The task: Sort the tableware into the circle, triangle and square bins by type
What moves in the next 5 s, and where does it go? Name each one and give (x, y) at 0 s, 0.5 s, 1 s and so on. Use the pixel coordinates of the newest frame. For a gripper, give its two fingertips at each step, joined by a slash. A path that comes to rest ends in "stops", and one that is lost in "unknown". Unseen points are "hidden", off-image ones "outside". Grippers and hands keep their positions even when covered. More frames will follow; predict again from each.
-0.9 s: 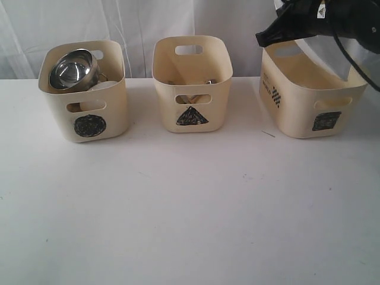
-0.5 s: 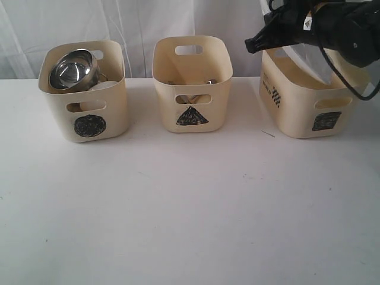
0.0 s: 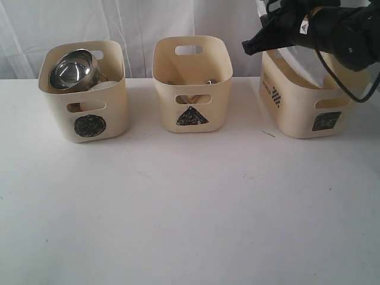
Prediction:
white square plate: (297, 43) (290, 48) (306, 48) (305, 50) (286, 59) (287, 63) stops
robot's right gripper: (265, 21)/(268, 19) (265, 11)/(273, 8) outside (284, 1)/outside (272, 11)/(292, 3) (276, 9)/(296, 1) outside (315, 5)/(316, 5) (350, 44)/(350, 44) outside outside

